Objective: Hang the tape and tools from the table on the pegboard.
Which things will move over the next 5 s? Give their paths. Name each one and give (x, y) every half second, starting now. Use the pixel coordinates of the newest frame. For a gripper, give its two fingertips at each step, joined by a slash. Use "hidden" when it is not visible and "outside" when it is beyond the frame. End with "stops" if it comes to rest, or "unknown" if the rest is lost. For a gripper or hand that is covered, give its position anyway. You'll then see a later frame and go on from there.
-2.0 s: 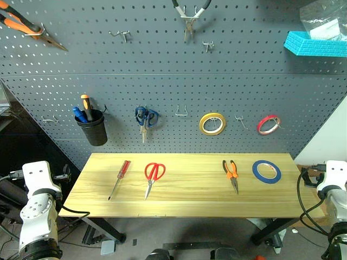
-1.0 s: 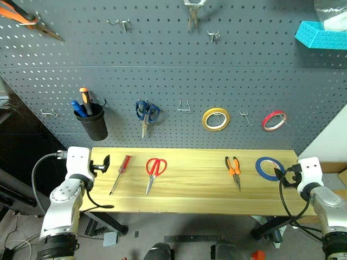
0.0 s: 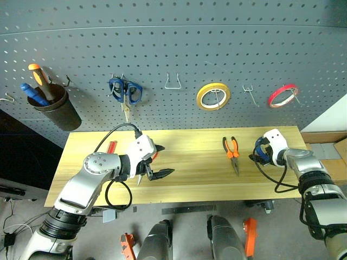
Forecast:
blue tape roll: (267, 150) (271, 140) (274, 130) (271, 106) (257, 103) (243, 100) (240, 98) (236, 96) (234, 96) stops
orange and black pliers: (232, 154) (231, 153) (230, 153) (229, 152) (229, 152) (228, 152) (228, 151) (226, 150) (222, 149) (216, 144) (193, 97)
red-handled scissors: (146, 160) (145, 160) (145, 160) (144, 160) (143, 160) (143, 160) (143, 159) (140, 161) (139, 161) stops
red-handled screwdriver: (107, 160) (107, 161) (106, 161) (105, 161) (105, 161) (105, 161) (105, 160) (101, 163) (100, 164) stops
left gripper: (175, 170)/(165, 148) (182, 161)/(171, 139) (190, 152)/(178, 129) (195, 145)/(182, 122) (189, 154)/(178, 130) (183, 162)/(173, 137) (162, 173)/(157, 148) (161, 171)/(156, 146) (161, 170)/(155, 146) (156, 165)/(146, 142) (147, 149)/(131, 132)
right gripper: (250, 156)/(264, 144) (252, 148)/(263, 140) (253, 141)/(261, 135) (244, 125)/(254, 119) (229, 135)/(243, 126) (214, 146)/(233, 134) (217, 150)/(233, 140) (219, 149)/(232, 144) (218, 148)/(226, 146) (213, 145)/(219, 143) (183, 99)/(192, 96)

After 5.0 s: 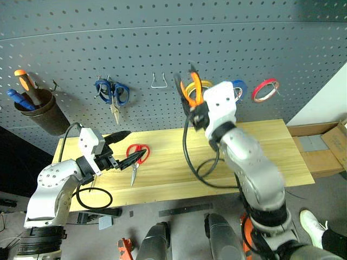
orange and black pliers: (193, 97) (147, 42) (143, 39) (150, 48) (159, 61) (166, 73) (167, 73) (165, 72) stops
left gripper: (147, 149)/(131, 132) (132, 134)/(110, 120) (137, 126)/(115, 112) (138, 122)/(115, 108) (140, 116)/(117, 103) (144, 113)/(121, 101) (144, 120)/(122, 109) (140, 149)/(120, 141) (139, 166)/(123, 162) (136, 165)/(128, 163) (130, 166)/(126, 165)
right gripper: (183, 99)/(192, 96) (136, 50)/(146, 49) (132, 47)/(143, 46) (141, 55)/(151, 55) (148, 65)/(159, 64) (153, 69)/(171, 65) (158, 66)/(190, 57) (161, 123)/(186, 108) (164, 161)/(182, 143) (167, 160)/(184, 141) (171, 157)/(187, 136)

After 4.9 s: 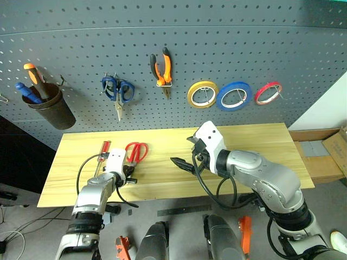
blue tape roll: (234, 96) (237, 97) (240, 98) (240, 99) (240, 99) (237, 98) (238, 97) (238, 89) (231, 85) (236, 86) (239, 93)
orange and black pliers: (163, 72) (165, 72) (169, 73) (169, 73) (169, 73) (166, 73) (166, 71) (160, 62) (150, 60) (155, 59) (164, 65)
red-handled scissors: (134, 160) (119, 154) (106, 114) (115, 104) (121, 105) (117, 101) (116, 99) (108, 93) (98, 94) (102, 92) (112, 94)
red-handled screwdriver: (101, 161) (101, 161) (104, 160) (104, 160) (104, 160) (101, 161) (100, 160) (95, 158) (92, 164) (88, 157) (64, 100)
left gripper: (133, 167)/(129, 166) (119, 164)/(114, 163) (107, 129)/(101, 126) (114, 118)/(108, 116) (120, 118)/(113, 115) (118, 146)/(97, 142) (103, 152)/(78, 150) (108, 148)/(84, 148) (99, 151)/(89, 150) (92, 143)/(84, 143) (70, 86)/(58, 87)
right gripper: (170, 158)/(187, 139) (175, 150)/(190, 123) (178, 152)/(190, 123) (174, 149)/(187, 120) (169, 139)/(185, 109) (165, 141)/(182, 115) (146, 149)/(162, 133) (142, 151)/(154, 138) (142, 147)/(153, 134) (142, 141)/(155, 114) (145, 139)/(157, 103)

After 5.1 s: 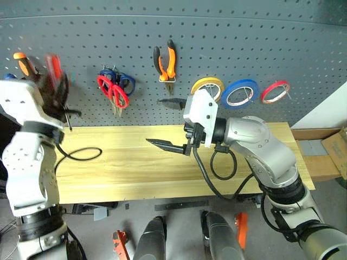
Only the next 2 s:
blue tape roll: (240, 94) (235, 97) (234, 99) (234, 102) (234, 105)
orange and black pliers: (166, 66) (163, 71) (163, 73) (167, 77) (169, 81)
red-handled scissors: (114, 94) (113, 98) (114, 100) (119, 102) (123, 103)
red-handled screwdriver: (59, 87) (17, 41) (30, 74) (47, 92) hidden
left gripper: (65, 73)/(51, 74) (8, 0)/(0, 0) (14, 33)/(0, 33) (57, 38)/(23, 33) (101, 21)/(57, 7)
right gripper: (146, 139)/(157, 101) (146, 127)/(159, 90) (143, 126)/(156, 89) (147, 122)/(160, 85) (157, 114)/(171, 79)

